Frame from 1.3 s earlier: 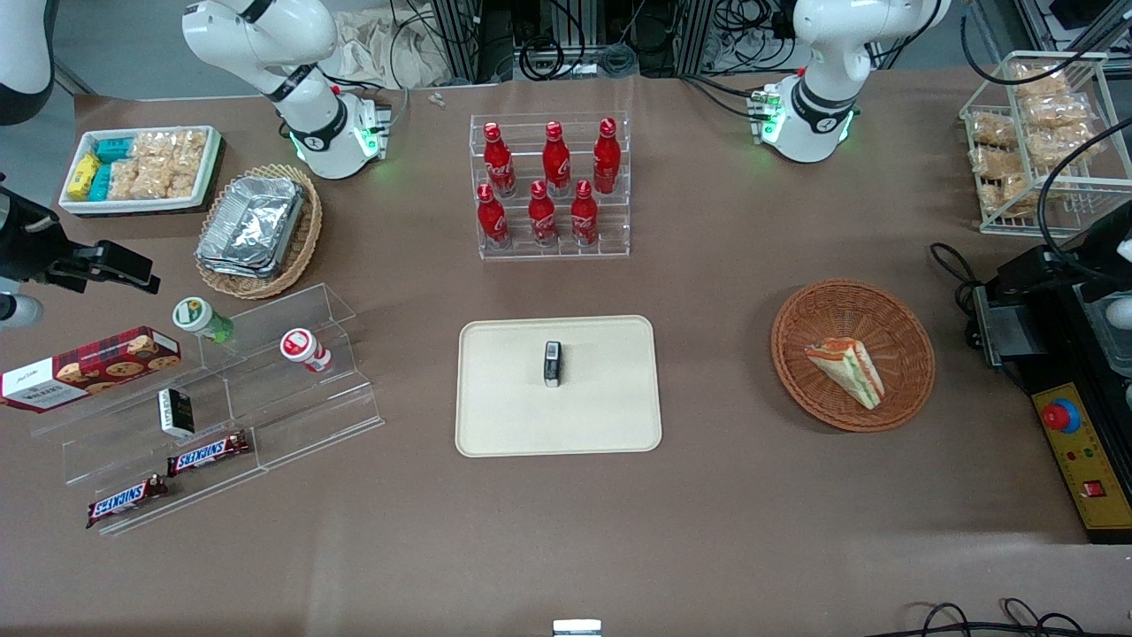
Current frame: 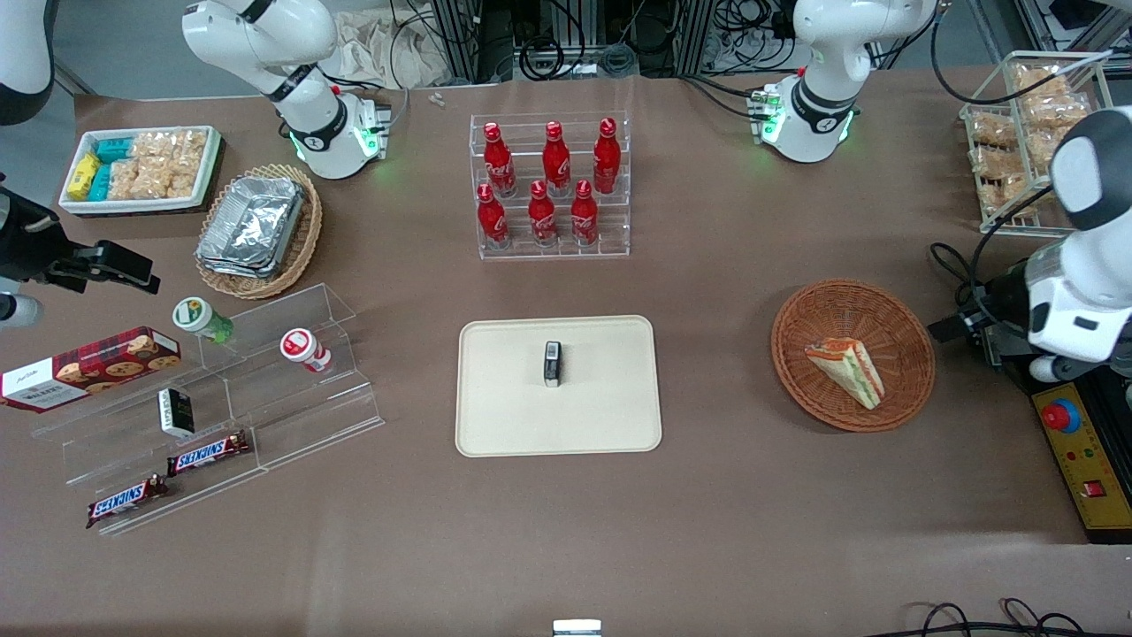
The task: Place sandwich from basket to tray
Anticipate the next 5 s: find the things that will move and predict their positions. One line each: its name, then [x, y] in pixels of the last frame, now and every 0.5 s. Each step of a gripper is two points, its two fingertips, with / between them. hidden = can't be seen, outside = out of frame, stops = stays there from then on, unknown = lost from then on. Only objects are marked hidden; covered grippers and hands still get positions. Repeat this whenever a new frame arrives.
wrapped triangular sandwich: [849, 370] [849, 370] [849, 370] [849, 370] [849, 370] [852, 369] [886, 357] [920, 345] [861, 363] [759, 393] [706, 400]
right gripper: [930, 334]/[939, 324] [897, 344]/[908, 331] [863, 353]/[878, 339] [843, 360]/[859, 346] [838, 365]/[855, 351] [836, 369]/[854, 354] [871, 355]/[888, 340] [907, 341]/[923, 325] [847, 351]/[867, 339] [743, 373]/[769, 367] [691, 380]/[717, 376]

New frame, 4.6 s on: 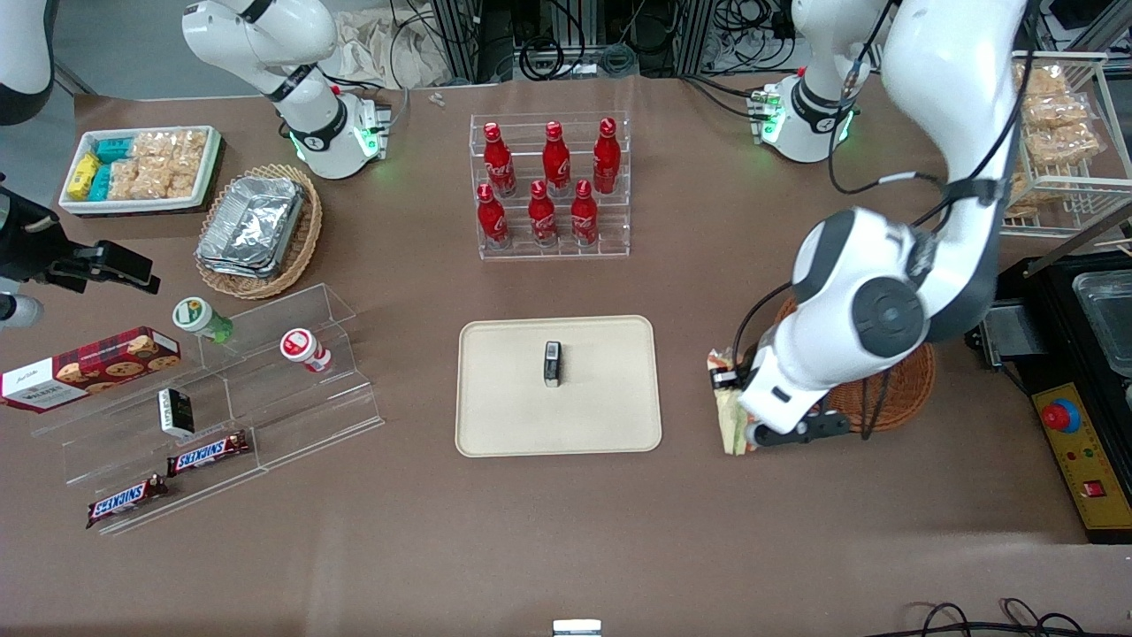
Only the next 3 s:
wrapped triangular sandwich: [730, 402] [697, 399] [663, 397] [632, 394] stops
right gripper: [715, 379]/[741, 375] [682, 380]/[708, 377] [650, 382]/[675, 379] [619, 384]/[644, 380] [624, 382]/[649, 379] [624, 381]/[656, 378] [669, 372]/[703, 369]

